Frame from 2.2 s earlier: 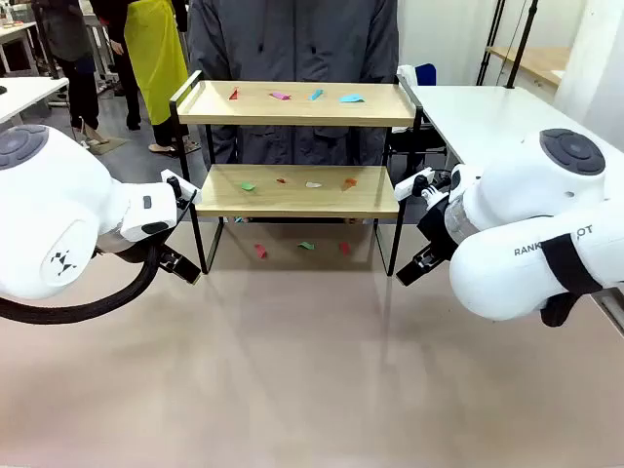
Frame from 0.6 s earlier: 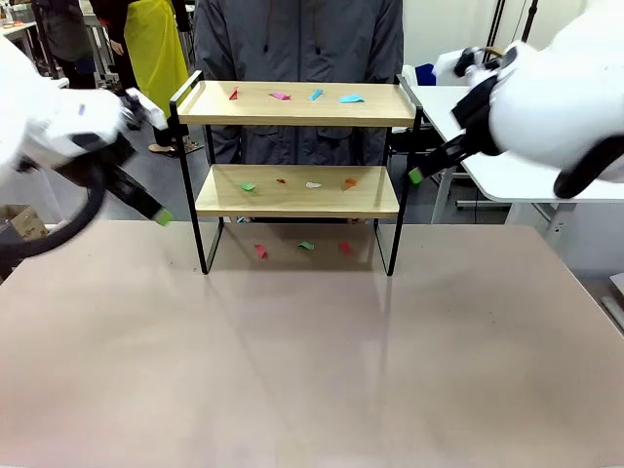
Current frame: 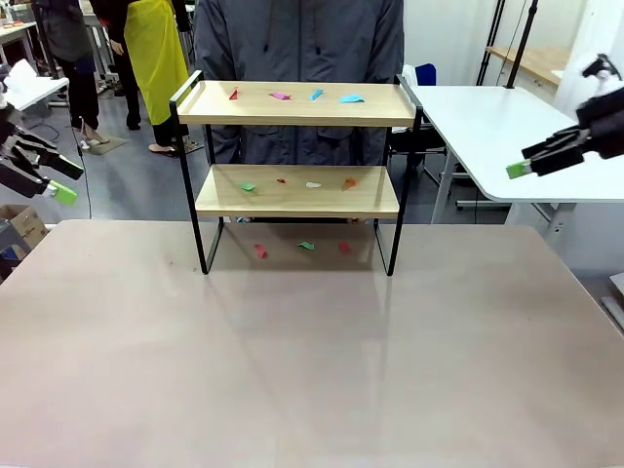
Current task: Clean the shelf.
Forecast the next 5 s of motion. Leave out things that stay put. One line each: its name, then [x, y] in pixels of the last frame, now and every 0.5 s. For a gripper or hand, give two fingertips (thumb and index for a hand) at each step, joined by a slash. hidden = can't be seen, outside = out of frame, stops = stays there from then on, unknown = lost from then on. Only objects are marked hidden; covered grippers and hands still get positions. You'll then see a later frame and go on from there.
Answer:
turquoise microfiber duster: hidden hidden hidden hidden hidden hidden hidden [223, 146] [187, 143] [173, 139] [166, 136]
hand on the left: outside outside outside outside outside outside outside [212, 164]/[206, 179] [173, 140]/[161, 156] [158, 134]/[145, 149] [151, 133]/[138, 148]
robot's left gripper: [75, 201]/[82, 177] [76, 205]/[84, 180] [64, 199]/[78, 177] [40, 190]/[65, 168] [50, 188]/[65, 163] [54, 193]/[69, 168] stops
robot's right gripper: [525, 157]/[511, 171] [526, 161]/[516, 175] [536, 158]/[527, 170] [555, 160]/[553, 170] [562, 156]/[559, 165] stops

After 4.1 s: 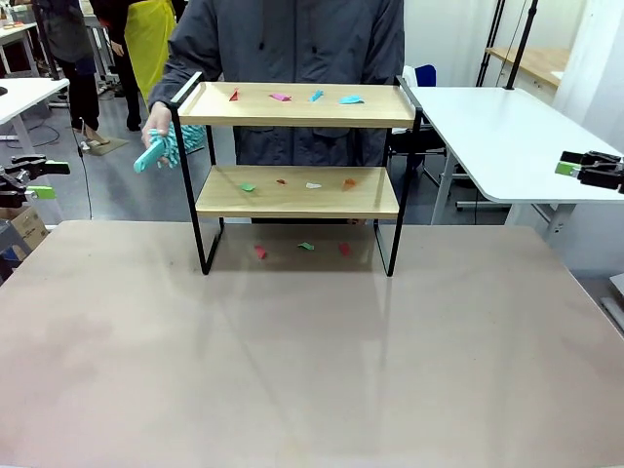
turquoise microfiber duster: [177, 142] [171, 139] [165, 135] [159, 132] [157, 129] [156, 127] stops
hand on the left: [163, 135]/[150, 150] [156, 134]/[144, 149] [150, 133]/[137, 148] [143, 132]/[131, 147] [141, 131]/[129, 146] [138, 130]/[128, 145] [136, 130]/[126, 145] stops
robot's left gripper: [54, 194]/[69, 169] [54, 194]/[69, 169] [54, 194]/[69, 169] [52, 188]/[66, 164] [21, 109]/[24, 91] [44, 96]/[27, 75] [97, 124]/[70, 99] [88, 119]/[61, 94] [103, 136]/[65, 114] [120, 146]/[74, 132] [135, 163]/[90, 154]

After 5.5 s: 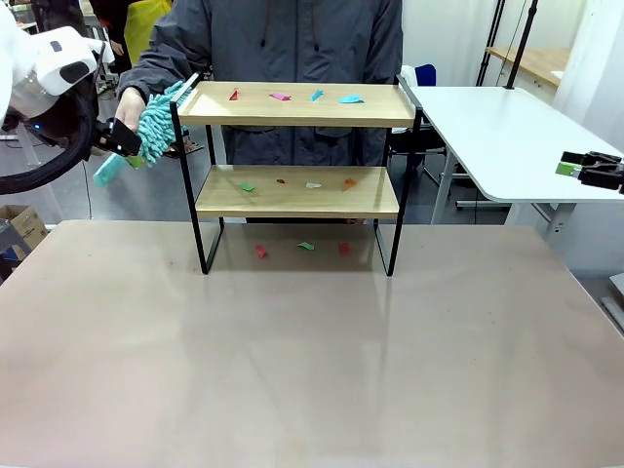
turquoise microfiber duster: [151, 127] [150, 128] [149, 131] [147, 134] [145, 137] [119, 134] [95, 145] [81, 215] [84, 259] [87, 281] [87, 281]
hand on the left: [131, 130]/[122, 145] [129, 132]/[118, 145] [140, 149]/[130, 161] [151, 167]/[143, 176] [162, 185]/[155, 191] outside outside outside outside outside outside
robot's left gripper: [137, 163]/[90, 156] [126, 170]/[114, 168] [117, 169]/[107, 167] [111, 170]/[104, 170] [113, 173]/[106, 173] [106, 169]/[99, 168] [3, 146]/outside outside outside stops

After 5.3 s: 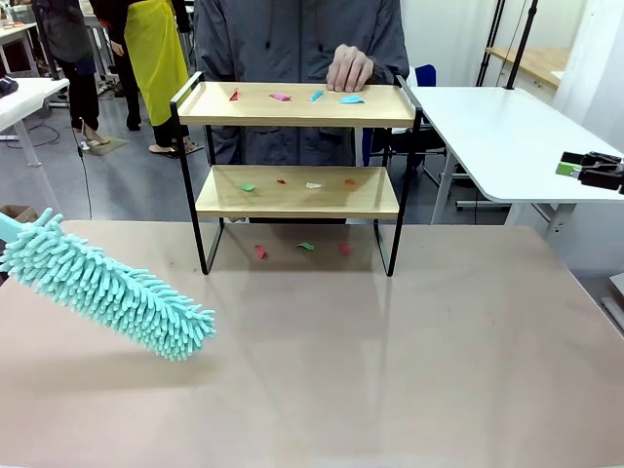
turquoise microfiber duster: [87, 281] [87, 281] [87, 280] [113, 257] [238, 153] [414, 20] [421, 24] [437, 12] [440, 14] [427, 12] [417, 39]
robot's left gripper: outside outside outside outside [30, 86]/[38, 85] outside outside outside [437, 19]/[423, 22] [444, 24]/[433, 26] [439, 69]/[429, 71]

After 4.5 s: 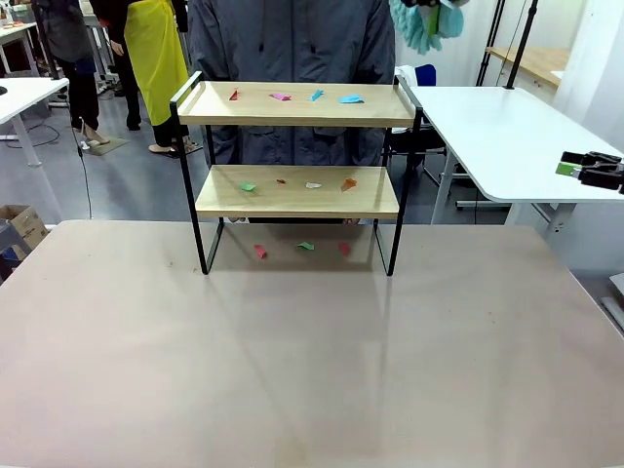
turquoise microfiber duster: [427, 12] [417, 39] [407, 66] [397, 93] [344, 87] [257, 84] [195, 79] [184, 69] [204, 65] [231, 64] [250, 77]
red paper scrap: [234, 95] [234, 95] [234, 95] [234, 95] [234, 95] [234, 95] hidden [203, 245] stops
pink paper scrap: [280, 97] [280, 97] [280, 97] [280, 97] [275, 96] [227, 109] [169, 161] [173, 240] [174, 256] stops
narrow blue paper scrap: [317, 95] [317, 95] [317, 95] [317, 95] [317, 95] hidden hidden [181, 280] stops
wide blue paper scrap: [351, 98] [351, 98] [351, 98] [351, 98] [347, 98] hidden hidden [223, 287] stops
robot's left gripper: [444, 24]/[433, 26] [439, 69]/[429, 71] [416, 107]/[406, 108] [413, 111]/[404, 111] [356, 104]/[348, 103] [254, 107]/[246, 106] [174, 93]/[164, 90] [171, 76]/[161, 73] [205, 55]/[195, 53] [179, 38]/[172, 38] [136, 104]/[133, 102]

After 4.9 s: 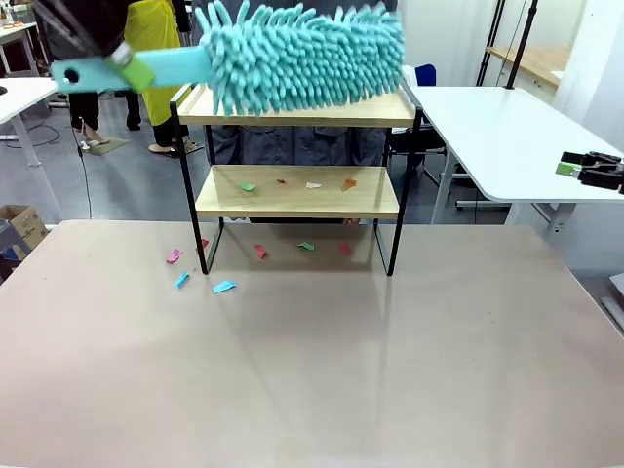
turquoise microfiber duster: [253, 62] [234, 136] [214, 209] [198, 267] [198, 267] [199, 267] [199, 267] [199, 267] [199, 267] [223, 256] [253, 242]
robot's left gripper: [146, 85]/[143, 84] [99, 175]/[100, 169] [78, 228]/[81, 222] [77, 233]/[80, 227] [77, 233]/[80, 227] [77, 233]/[80, 227] [77, 233]/[80, 227] [77, 233]/[80, 227] [77, 233]/[80, 227] [77, 233]/[80, 227] [109, 225]/[111, 219]

